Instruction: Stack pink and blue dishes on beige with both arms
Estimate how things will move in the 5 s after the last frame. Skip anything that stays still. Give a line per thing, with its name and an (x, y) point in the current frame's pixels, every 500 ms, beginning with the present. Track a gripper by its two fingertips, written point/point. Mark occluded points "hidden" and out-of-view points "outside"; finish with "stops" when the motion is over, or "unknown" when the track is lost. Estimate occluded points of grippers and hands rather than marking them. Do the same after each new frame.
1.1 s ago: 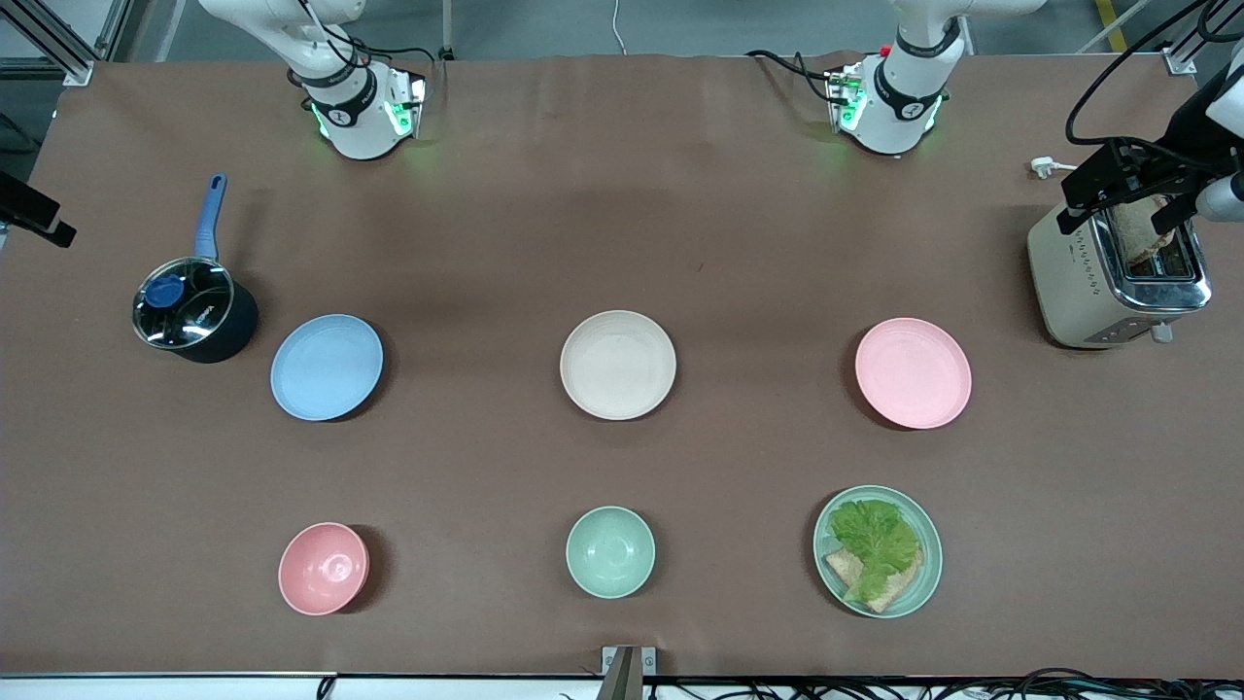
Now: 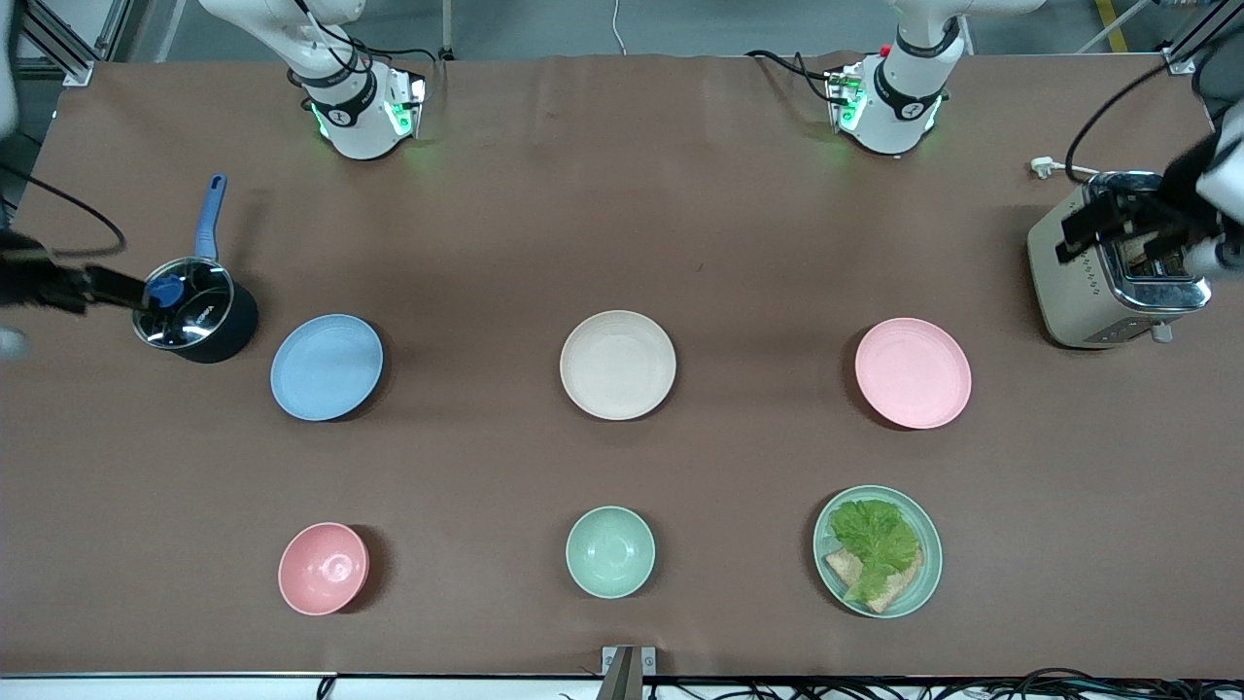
pink plate: (914, 371) (914, 371) (914, 371) (912, 372) (904, 377) (859, 375) (759, 352) (672, 346) (627, 360) stops
blue plate: (327, 367) (327, 367) (327, 367) (327, 367) (329, 368) (320, 373) (323, 380) (407, 378) (455, 374) (514, 361) (587, 356)
robot's left gripper: (1062, 259)/(1142, 257) (1029, 363)/(1087, 365) (960, 386)/(1006, 391) (946, 391)/(977, 393) (950, 393)/(956, 393) (926, 388)/(930, 389) (799, 364)/(802, 365) (708, 350)/(711, 350) (674, 364)/(678, 364) (669, 377)/(709, 377) (800, 357)/(864, 355)
robot's right gripper: (89, 308)/(156, 308) (184, 368)/(233, 359) (240, 381)/(281, 371) (271, 379)/(297, 372) (285, 376)/(293, 375) (279, 376)/(281, 375) (247, 376)/(250, 376) (347, 373)/(350, 373) (391, 370)/(394, 370) (456, 355)/(459, 355) (534, 350)/(537, 350)

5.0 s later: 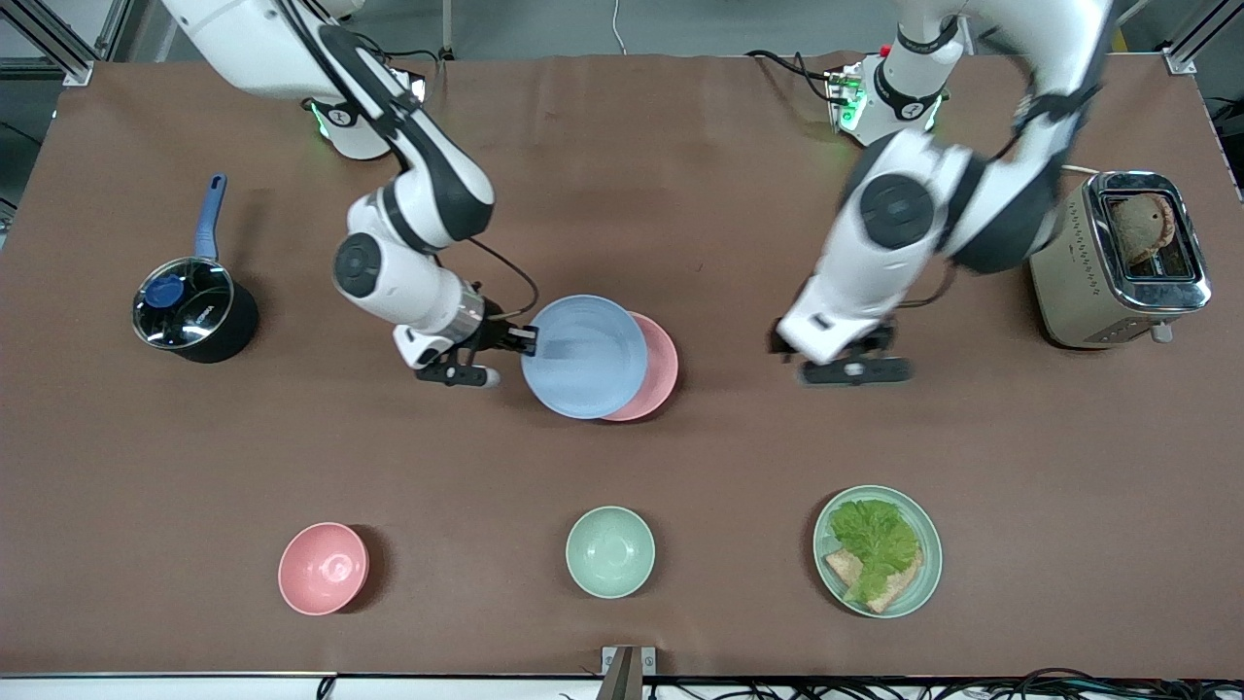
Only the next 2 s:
blue plate: (585, 356) (614, 359) stops
robot's left gripper: (786, 357)/(848, 355) (940, 326)/(1015, 322) (1052, 243)/(1133, 239) (1080, 229)/(1165, 225) (1082, 225)/(1168, 221)
robot's right gripper: (529, 350)/(532, 350) (564, 353)/(567, 353) (553, 350)/(581, 352) (425, 350)/(479, 353) (177, 317)/(244, 331)

